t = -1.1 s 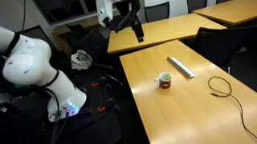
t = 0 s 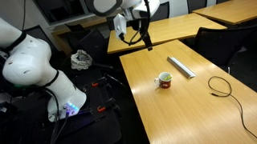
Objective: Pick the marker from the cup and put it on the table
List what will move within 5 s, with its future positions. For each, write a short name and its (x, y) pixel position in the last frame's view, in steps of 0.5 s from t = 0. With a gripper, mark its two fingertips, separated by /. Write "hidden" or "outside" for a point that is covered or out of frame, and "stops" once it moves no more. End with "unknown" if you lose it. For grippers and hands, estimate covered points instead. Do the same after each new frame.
yellow marker: (166, 80) (166, 80) (166, 80) (166, 80) (166, 80) (166, 80) (166, 80) (166, 79) (166, 79) (166, 79) (158, 88)
gripper: (151, 49)/(146, 39) (158, 69)/(155, 59) (162, 75)/(160, 65) (161, 76)/(159, 68) (163, 78)/(161, 73) (165, 80)/(164, 75) (166, 80)/(165, 76) (166, 80)/(166, 79) (168, 79)/(167, 77) (171, 76)/(170, 74) (160, 88)/(160, 86)

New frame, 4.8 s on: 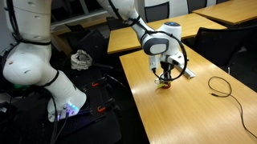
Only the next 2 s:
yellow marker: (163, 84) (151, 94) (152, 100) (155, 100) (155, 100)
gripper: (166, 83)/(166, 81) (153, 95)/(153, 93) (153, 100)/(153, 98) (159, 100)/(158, 94) (167, 91)/(164, 81)

